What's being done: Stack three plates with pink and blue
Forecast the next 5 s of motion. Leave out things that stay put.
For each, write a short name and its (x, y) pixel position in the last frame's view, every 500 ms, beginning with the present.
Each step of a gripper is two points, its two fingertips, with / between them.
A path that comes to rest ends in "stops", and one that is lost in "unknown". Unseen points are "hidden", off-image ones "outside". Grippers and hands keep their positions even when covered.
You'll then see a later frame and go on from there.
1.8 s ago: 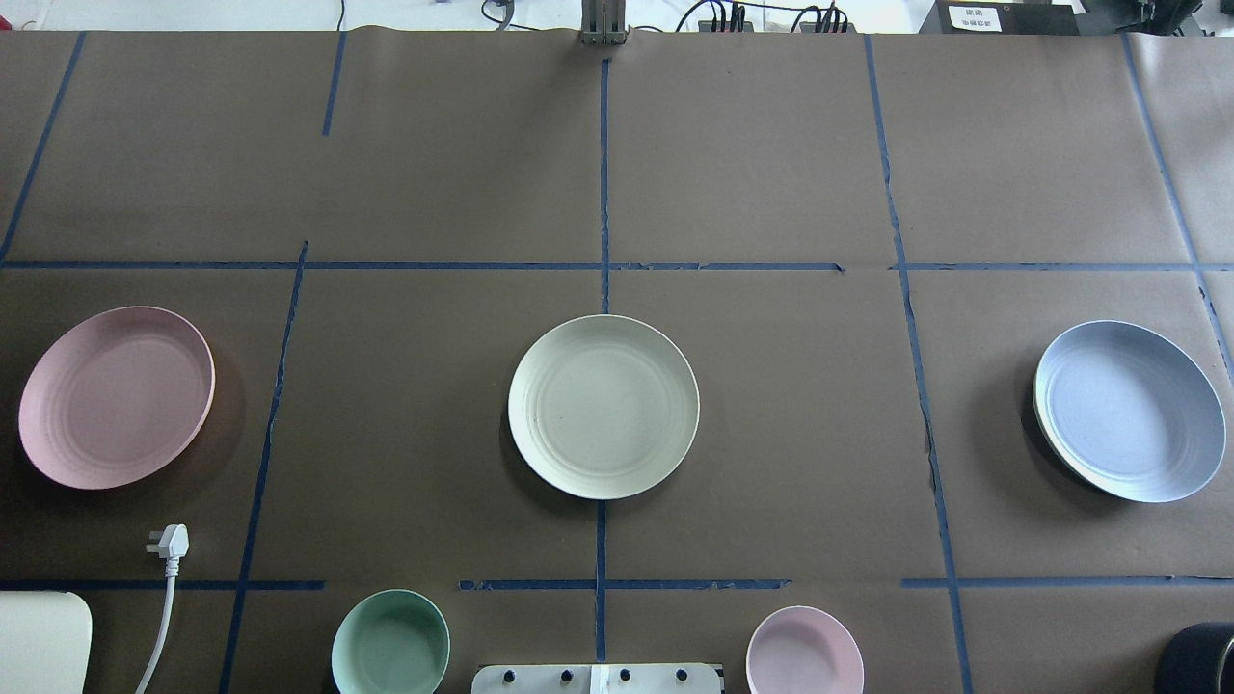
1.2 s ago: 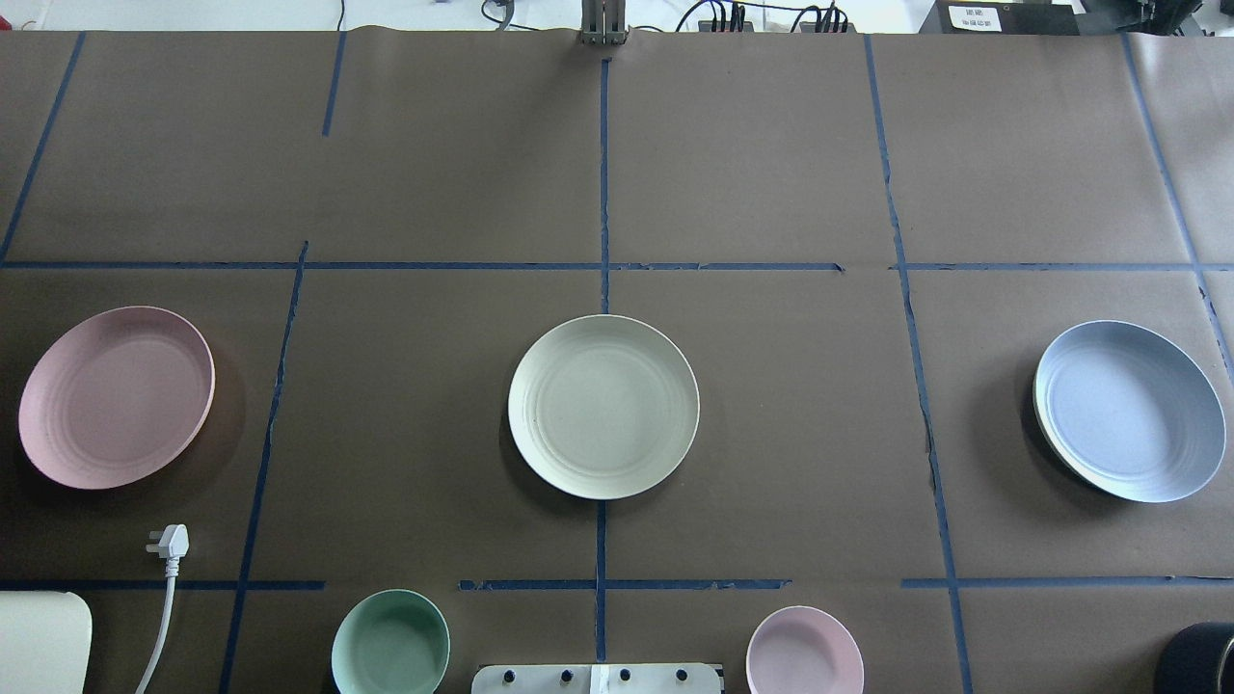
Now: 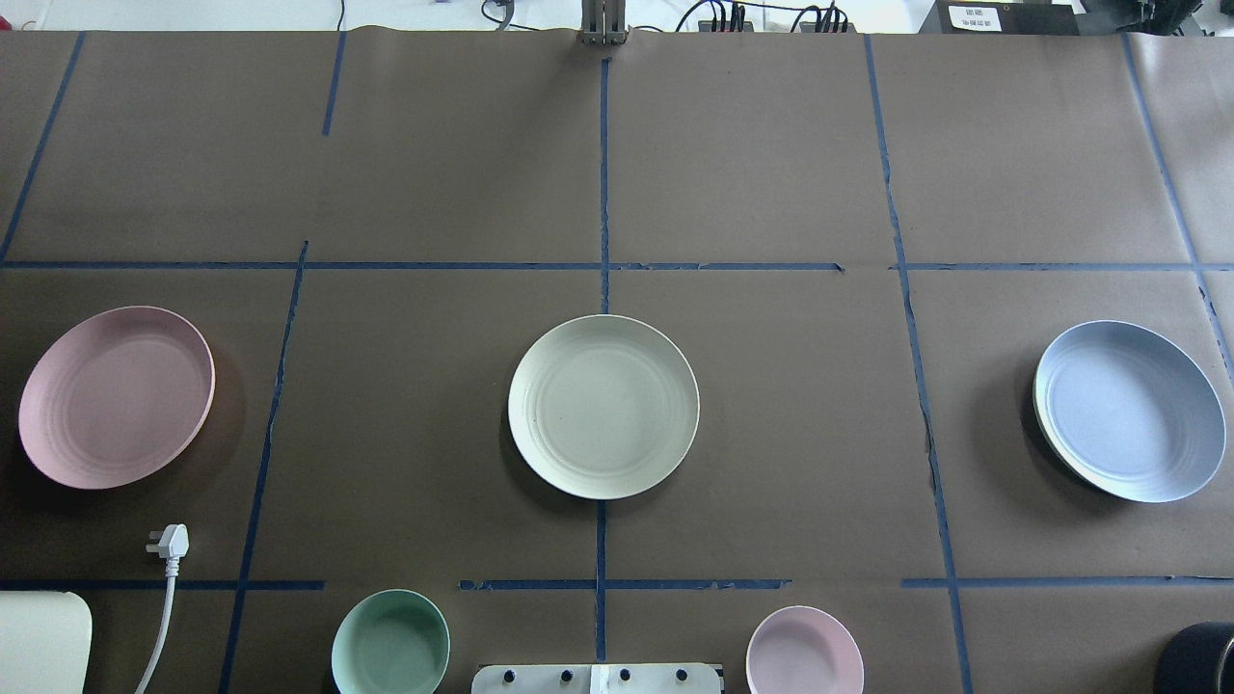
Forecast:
pink plate: (118, 397) (118, 397) (118, 397) (114, 404) (143, 408) (261, 372) (422, 364) (569, 399) (602, 408) stops
robot's left gripper: outside outside/(39, 393) (1, 401)/(49, 404) (32, 405)/(37, 405) (50, 406)/(54, 406) (144, 357)/(148, 357) (339, 375)/(343, 374) (485, 417)/(488, 416) (503, 419)/(513, 417) (363, 350)/(430, 345) (22, 296)/(94, 319)

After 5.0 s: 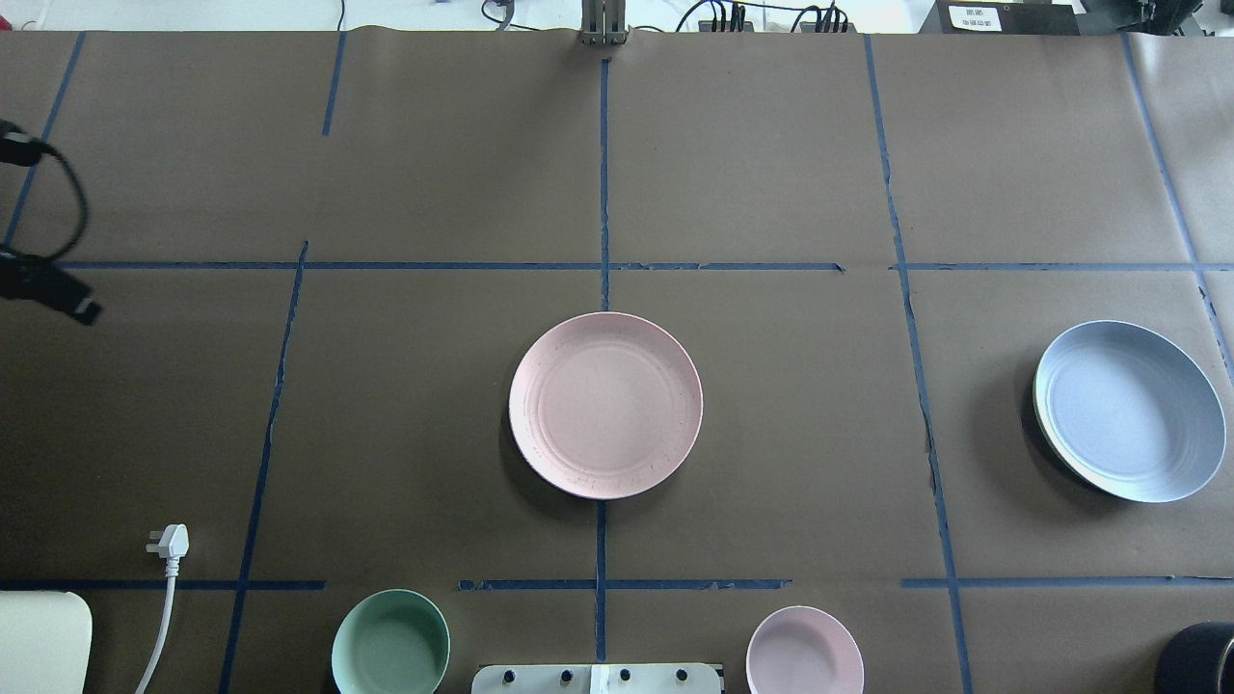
blue plate: (1130, 411) (1130, 411) (1130, 411) (1130, 411) (1130, 411) (1118, 415) (1093, 423) (949, 362) (754, 329) (618, 373) (604, 400)
robot's left gripper: (22, 296)/(94, 319) outside outside stops
robot's right gripper: outside outside outside (1197, 395)/outside (1176, 419)/(1232, 423) (1175, 425)/(1198, 426) (1170, 421)/(1175, 421) (1063, 364)/(1066, 365) (842, 344)/(845, 346) (694, 403)/(698, 405) (681, 418)/(700, 425)

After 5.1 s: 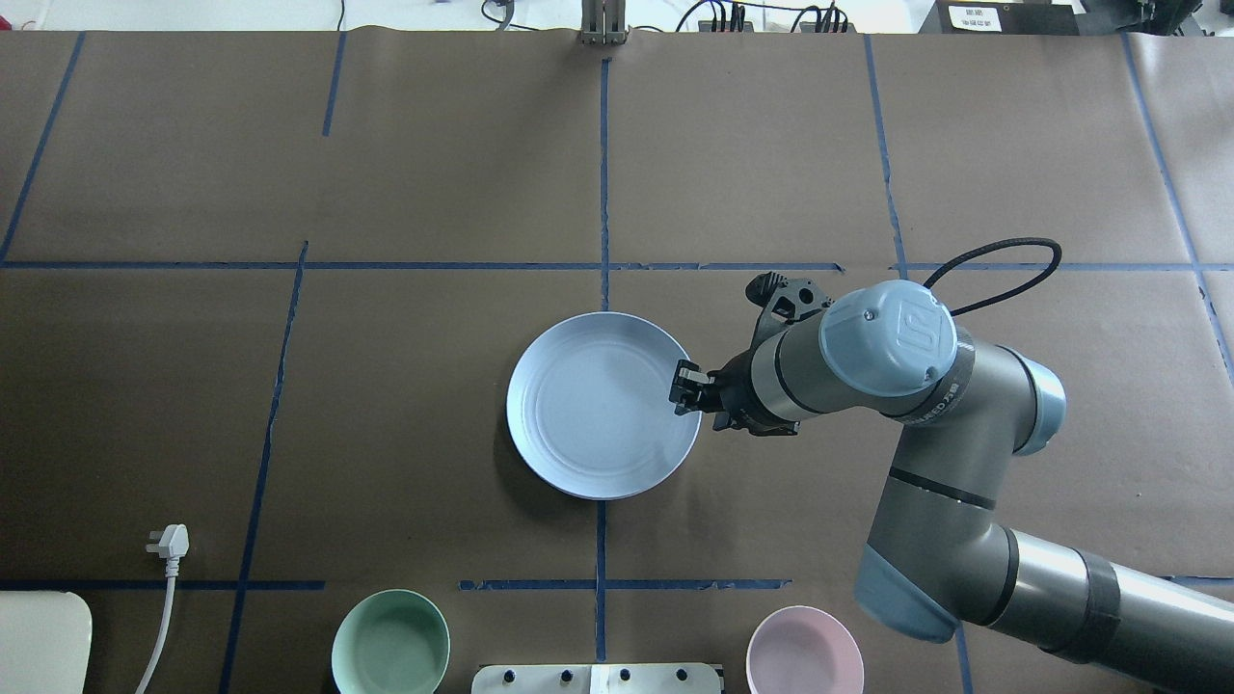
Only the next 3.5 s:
robot's right gripper: (681, 406)/(713, 419) (773, 310)/(847, 326) (1055, 240)/(1131, 229) outside outside outside outside outside

